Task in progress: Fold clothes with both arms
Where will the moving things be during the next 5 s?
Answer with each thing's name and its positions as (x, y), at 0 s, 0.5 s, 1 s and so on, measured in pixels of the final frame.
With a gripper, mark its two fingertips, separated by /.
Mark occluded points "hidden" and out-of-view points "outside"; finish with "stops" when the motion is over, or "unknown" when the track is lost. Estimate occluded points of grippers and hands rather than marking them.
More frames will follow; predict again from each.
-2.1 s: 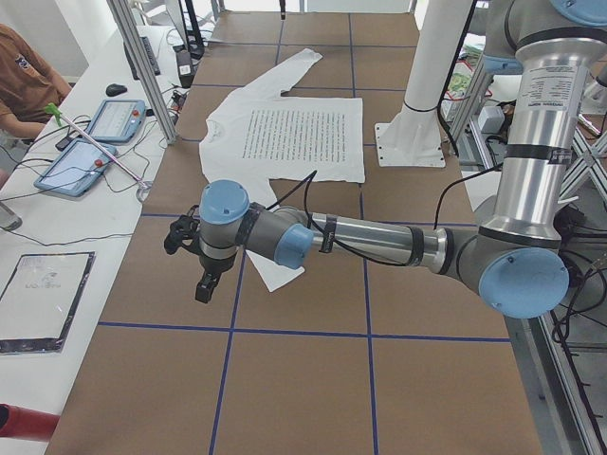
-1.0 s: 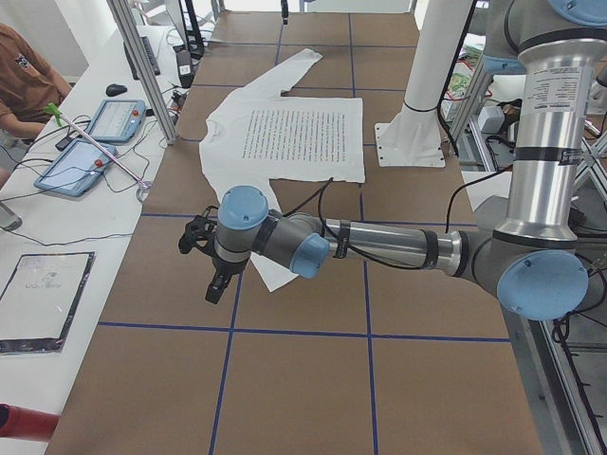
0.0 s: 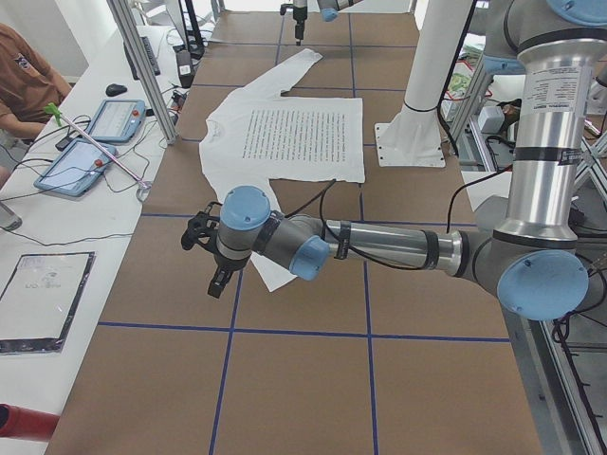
robot's right gripper: (299, 47)/(302, 41) (304, 51)/(309, 46) (308, 53)/(313, 48) (310, 55)/(315, 50) (312, 55)/(317, 50) (314, 55)/(316, 53) (314, 54)/(314, 54) (311, 52)/(311, 52) (293, 50)/(293, 50) (267, 55)/(267, 55) (250, 75)/(250, 75)

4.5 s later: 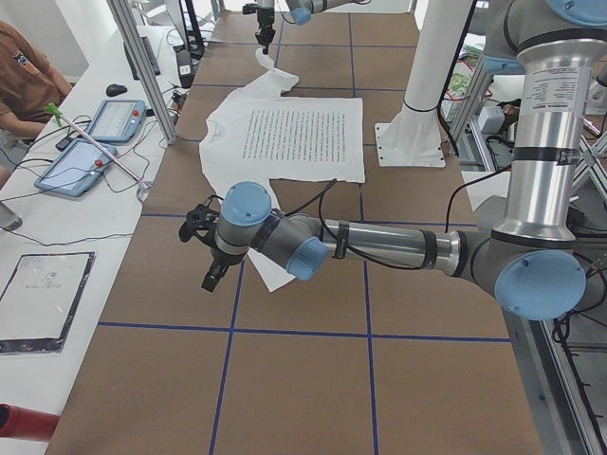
robot's left gripper: (211, 284)/(230, 256) (211, 282)/(229, 254) (212, 280)/(231, 252) (213, 280)/(232, 252) (213, 280)/(232, 252) (213, 280)/(232, 253) (213, 280)/(232, 252) (213, 278)/(231, 250) (218, 272)/(234, 245) (236, 275)/(249, 249) (251, 288)/(260, 264)
robot's right gripper: (266, 55)/(266, 55) (250, 76)/(250, 76) (244, 104)/(244, 104) (249, 119)/(249, 119) (261, 134)/(261, 134) (268, 140)/(268, 140) (272, 144)/(272, 144) (271, 146)/(275, 143) (261, 136)/(270, 131) (249, 104)/(261, 100) (253, 83)/(265, 80)

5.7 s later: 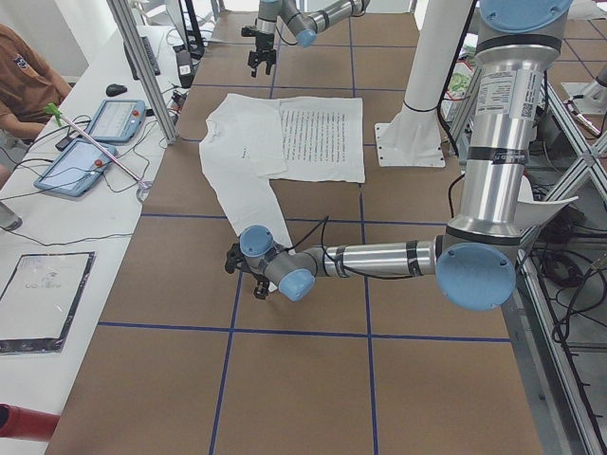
white long-sleeve printed shirt: (274, 155) (274, 155) (274, 155) (274, 154) (274, 153) (274, 150) (275, 147) (277, 143) (280, 137) stops
robot's left gripper: (265, 293)/(272, 271) (269, 294)/(275, 274) (271, 294)/(277, 275) (272, 293)/(277, 278) (273, 276)/(273, 276) (271, 230)/(271, 229) (262, 155)/(262, 155) (266, 100)/(266, 99) (277, 83)/(277, 82) (289, 87)/(289, 86) (294, 88)/(294, 87)
robot's right gripper: (255, 78)/(267, 76) (254, 78)/(267, 76) (255, 78)/(268, 76) (255, 78)/(268, 76) (255, 80)/(268, 77) (255, 77)/(268, 74) (257, 66)/(268, 63) (261, 59)/(270, 55) stops

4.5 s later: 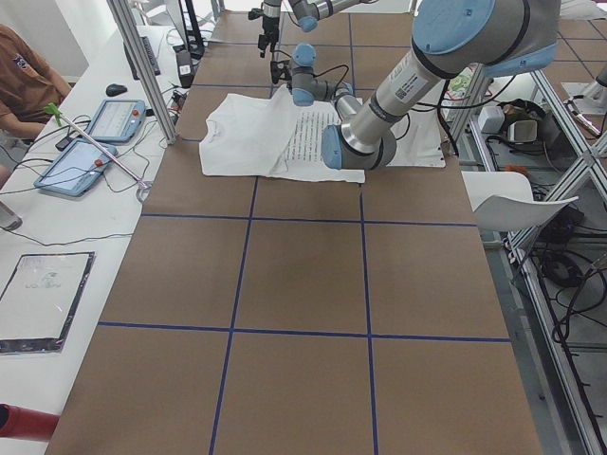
robot's left gripper: (289, 87)/(289, 86) (294, 88)/(294, 87) (293, 86)/(293, 85) (290, 84)/(290, 83) (286, 83)/(285, 76) (282, 85)/(280, 72) (278, 95)/(277, 82) (284, 116)/(285, 103) stops
robot's right gripper: (263, 58)/(272, 54) (263, 58)/(272, 53) (263, 58)/(272, 54) (263, 59)/(272, 54) (263, 59)/(272, 54) (265, 61)/(274, 56) (283, 75)/(294, 72) (318, 83)/(329, 80) (339, 93)/(350, 90) (348, 96)/(358, 92) (353, 100)/(363, 95)

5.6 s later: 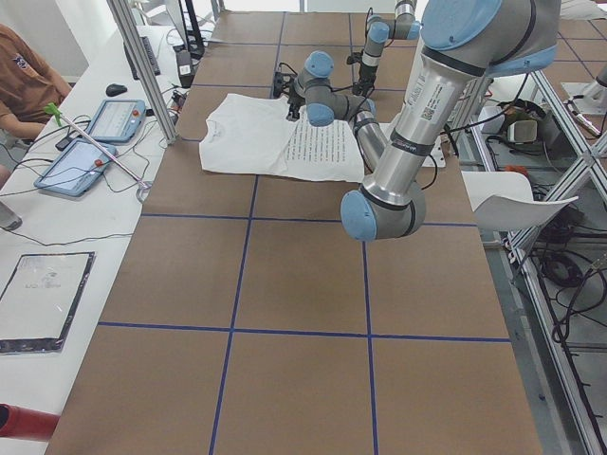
robot's left gripper: (288, 119)/(289, 104) (288, 118)/(289, 104) (290, 117)/(291, 103) (316, 138)/(314, 124) (355, 169)/(352, 156) (366, 178)/(362, 167) (366, 184)/(362, 174) (365, 185)/(361, 175) (364, 184)/(361, 176) (363, 180)/(363, 180) (362, 170)/(362, 170)

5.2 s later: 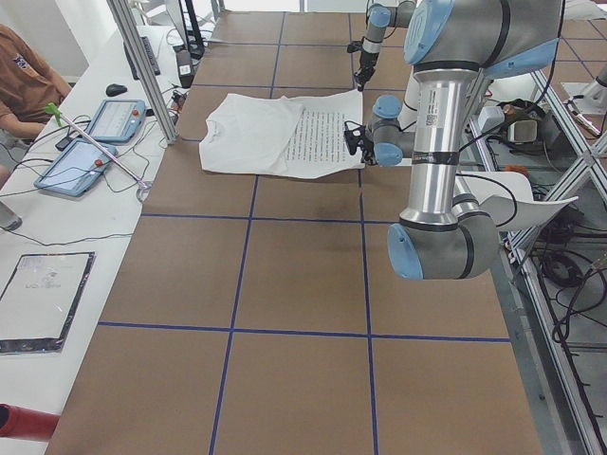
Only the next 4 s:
white long-sleeve printed shirt: (283, 135) (286, 135) (291, 136) (286, 136) (280, 136) (272, 136) (265, 136) stops
robot's left gripper: (363, 161)/(363, 161) (368, 156)/(368, 156) (380, 161)/(380, 161) (375, 148)/(375, 147) (333, 136)/(333, 136) (290, 139)/(290, 138) (261, 148)/(261, 148) (239, 159)/(239, 159) (229, 165)/(229, 164)
robot's right gripper: (360, 91)/(360, 91) (361, 88)/(362, 88) (364, 88)/(364, 88) (359, 84)/(359, 84) (339, 75)/(339, 75) (309, 78)/(310, 78) (278, 78)/(278, 78) (260, 84)/(260, 84) (250, 88)/(251, 88)

